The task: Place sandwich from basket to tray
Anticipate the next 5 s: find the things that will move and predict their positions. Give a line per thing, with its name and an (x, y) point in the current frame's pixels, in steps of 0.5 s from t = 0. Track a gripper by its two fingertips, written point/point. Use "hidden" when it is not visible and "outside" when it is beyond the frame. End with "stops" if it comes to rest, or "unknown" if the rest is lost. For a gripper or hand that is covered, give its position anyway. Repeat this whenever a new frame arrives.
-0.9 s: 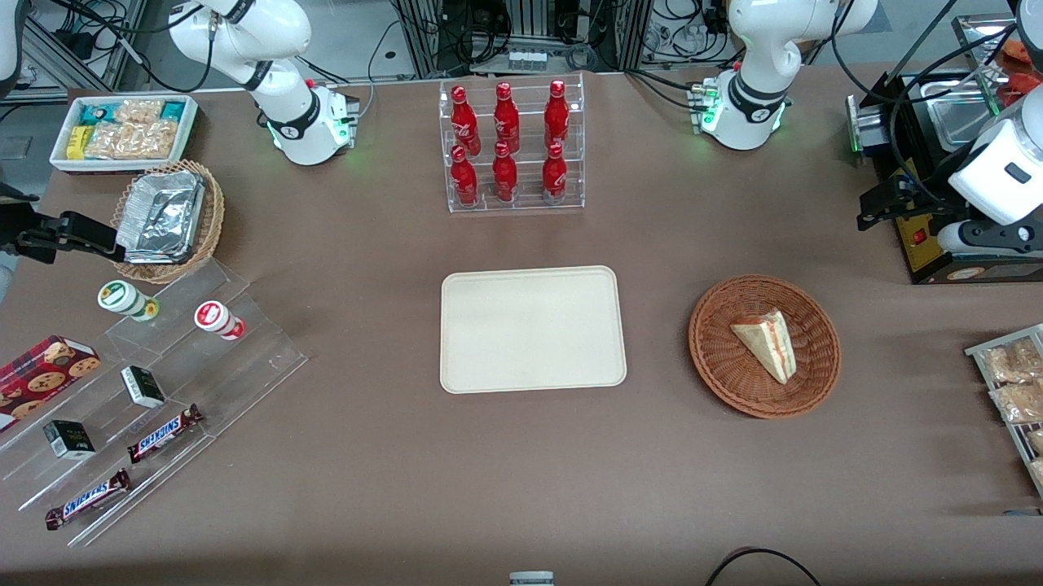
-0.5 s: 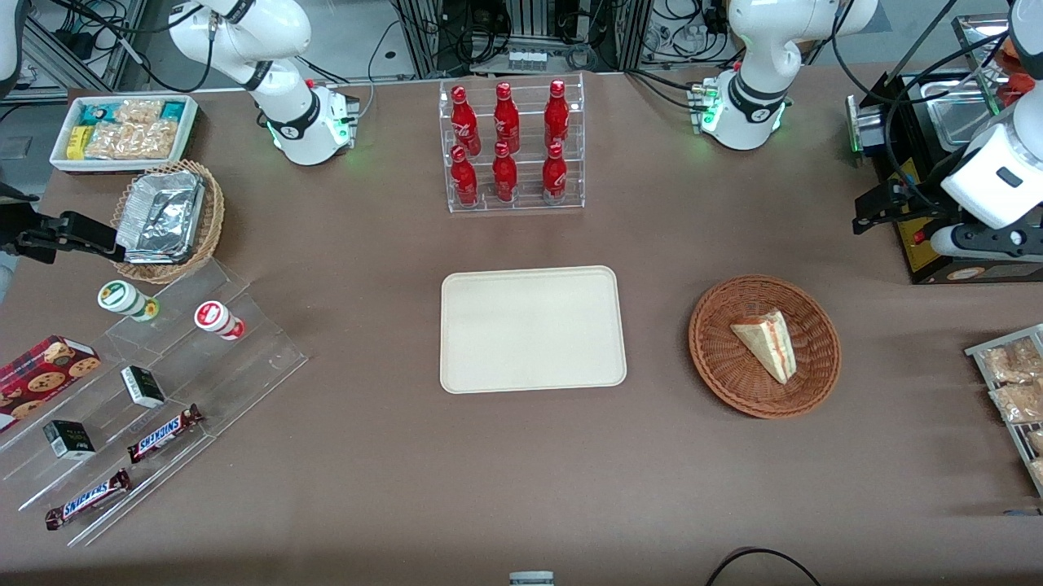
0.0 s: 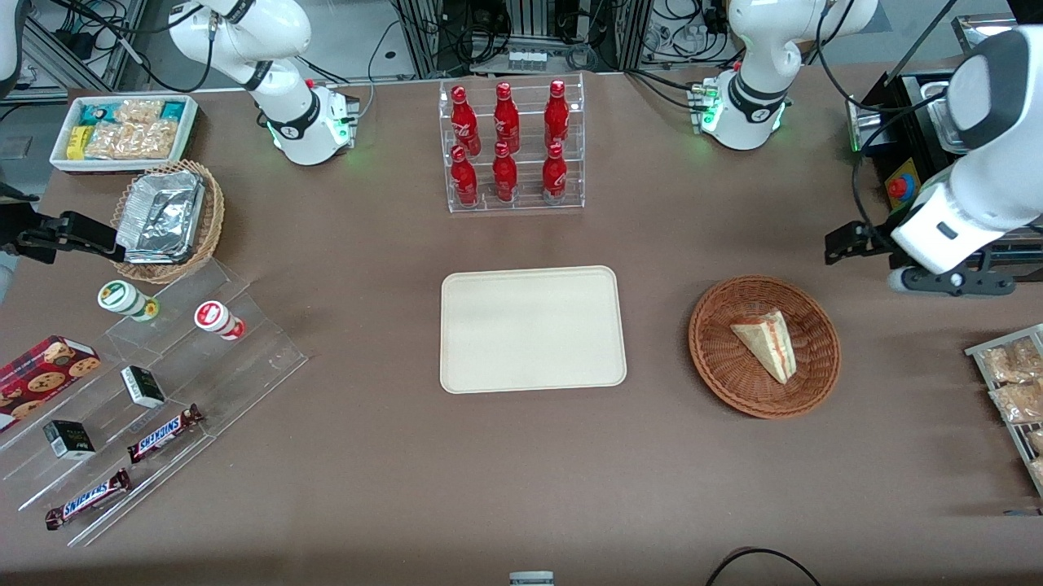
triangular sandwich: (768, 343) (768, 343) (768, 343) (768, 343) (768, 343) (768, 343) (768, 343) (758, 343) (714, 342) (657, 340) (576, 334)
gripper: (829, 259)/(888, 262) (802, 283)/(856, 284) (781, 298)/(829, 290) (775, 316)/(814, 295) (771, 332)/(804, 305) (761, 339)/(792, 312) (755, 339)/(784, 314) (761, 330)/(772, 321) (745, 332)/(751, 328) (655, 315)/(663, 313) (568, 309)/(576, 306)

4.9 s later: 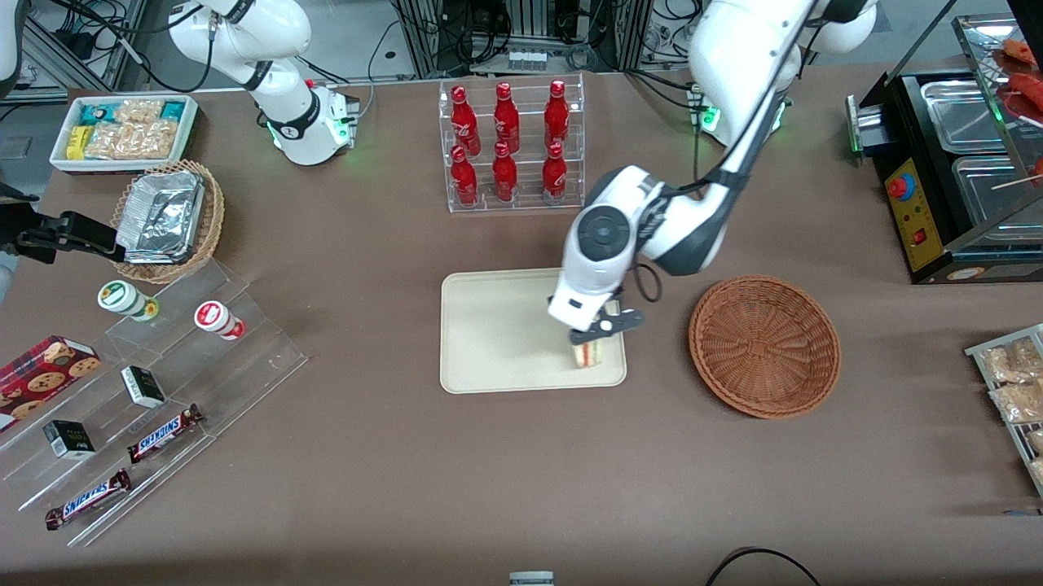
triangular sandwich: (583, 335) (540, 327) stops
gripper: (580, 310)/(588, 307) (530, 302)/(536, 300) (527, 306)/(534, 304) (525, 309)/(534, 305) (508, 315)/(543, 301) (508, 306)/(553, 287) (541, 305)/(591, 290) (623, 313)/(677, 303) (712, 297)/(771, 292) (777, 278)/(838, 281) (822, 246)/(885, 252)

